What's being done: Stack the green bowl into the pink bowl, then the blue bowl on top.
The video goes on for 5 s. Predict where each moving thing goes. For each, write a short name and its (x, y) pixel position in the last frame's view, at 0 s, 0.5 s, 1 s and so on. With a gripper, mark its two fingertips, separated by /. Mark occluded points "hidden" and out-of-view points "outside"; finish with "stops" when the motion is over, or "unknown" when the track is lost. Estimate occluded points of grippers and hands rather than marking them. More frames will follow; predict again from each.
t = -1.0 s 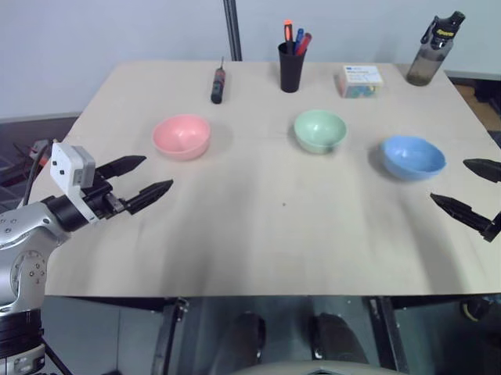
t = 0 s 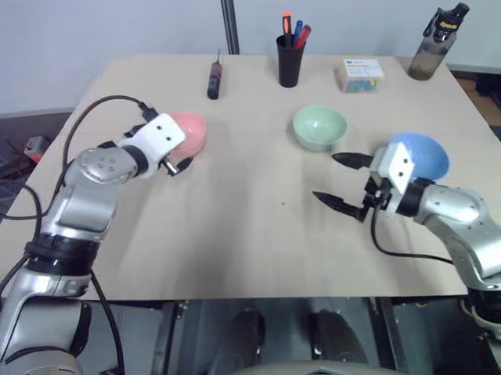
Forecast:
pink bowl: (179, 135) (194, 134) (261, 156) (279, 178) (272, 178) stops
green bowl: (320, 127) (320, 127) (320, 127) (318, 127) (312, 126) (317, 122) (319, 109) (276, 136) (278, 174) (276, 174) (273, 175)
blue bowl: (417, 156) (418, 156) (416, 156) (414, 155) (407, 152) (407, 152) (407, 152) (413, 154) (415, 155) (413, 153) (410, 152)
left gripper: (173, 135)/(193, 157) (203, 148)/(211, 158) (264, 182)/(268, 188) (279, 171)/(283, 210) (230, 149)/(250, 179) (215, 155)/(239, 185) (208, 156)/(235, 187) (209, 151)/(234, 181) (229, 148)/(250, 183) (242, 152)/(261, 188) (255, 156)/(272, 192)
right gripper: (331, 156)/(312, 192) (323, 154)/(304, 190) (341, 157)/(317, 191) (354, 147)/(329, 179) (338, 130)/(326, 164) (323, 138)/(315, 153) (310, 135)/(306, 139) (275, 153)/(271, 166) (308, 145)/(295, 180) (350, 152)/(342, 172) (393, 159)/(388, 164)

